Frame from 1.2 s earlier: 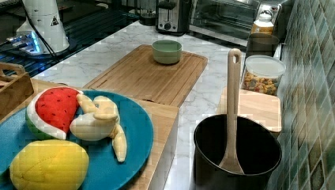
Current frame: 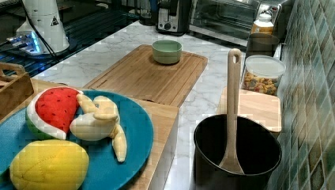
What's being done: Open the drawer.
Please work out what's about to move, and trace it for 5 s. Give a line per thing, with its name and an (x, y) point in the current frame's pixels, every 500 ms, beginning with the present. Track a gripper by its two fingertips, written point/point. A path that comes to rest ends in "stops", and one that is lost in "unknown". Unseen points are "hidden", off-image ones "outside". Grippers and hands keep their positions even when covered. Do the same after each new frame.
wooden drawer: (77, 138) (77, 138) (77, 138) (77, 138) (77, 138) (77, 138) (78, 137) (79, 135) (80, 133) (92, 116) (104, 98)
robot gripper: outside (132, 40)/(150, 31) (123, 50)/(140, 40) (111, 62)/(129, 51) (107, 74)/(124, 64) (113, 88)/(129, 77) (114, 98)/(130, 88) (106, 102)/(127, 95) (98, 105)/(125, 103) (111, 92)/(132, 90) (124, 79)/(140, 77)

